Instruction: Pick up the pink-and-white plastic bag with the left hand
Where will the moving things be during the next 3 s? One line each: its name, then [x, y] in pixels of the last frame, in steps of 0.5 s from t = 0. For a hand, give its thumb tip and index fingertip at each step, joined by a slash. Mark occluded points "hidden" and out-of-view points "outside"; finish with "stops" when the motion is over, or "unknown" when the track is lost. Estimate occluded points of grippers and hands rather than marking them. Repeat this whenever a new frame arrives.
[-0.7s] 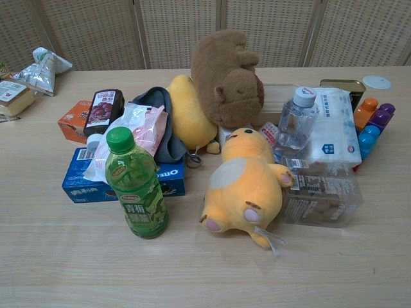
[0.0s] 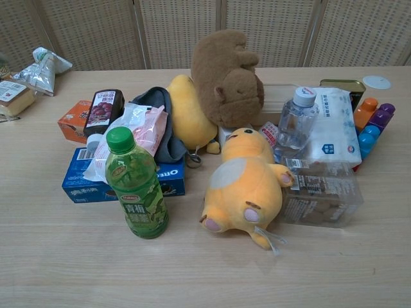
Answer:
pink-and-white plastic bag: [128, 141] [128, 141] [128, 141] [126, 143] [124, 135] [138, 83] [125, 15]
green tea bottle: [136, 186] [136, 186] [136, 186] [136, 186] [140, 188] [161, 196] [161, 196]
left robot hand: outside outside [85, 153]/[165, 132] [94, 154]/[168, 141] [100, 143]/[156, 133] [114, 82]/[173, 60] outside

